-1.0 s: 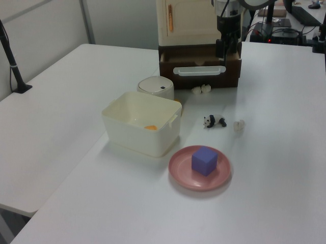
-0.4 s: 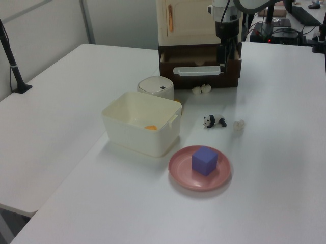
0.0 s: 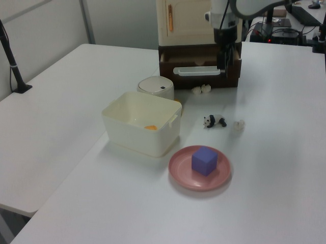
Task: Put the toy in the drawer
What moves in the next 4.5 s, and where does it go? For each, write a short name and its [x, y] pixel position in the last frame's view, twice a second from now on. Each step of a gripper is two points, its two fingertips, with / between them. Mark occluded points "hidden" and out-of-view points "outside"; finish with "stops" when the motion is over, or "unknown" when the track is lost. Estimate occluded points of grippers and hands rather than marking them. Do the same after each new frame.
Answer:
toy panda: [214, 121] [214, 121] [214, 121] [214, 121] [212, 118] [210, 80] [216, 46] [218, 60] [223, 60] [224, 60]
gripper: [230, 64]/[224, 76] [219, 95]/[216, 108] [218, 109]/[215, 121] [218, 112]/[216, 123] [218, 116]/[217, 122] [214, 81]/[213, 86] [222, 45]/[220, 49] [222, 39]/[218, 47] [228, 38]/[221, 48] [239, 46]/[234, 56]

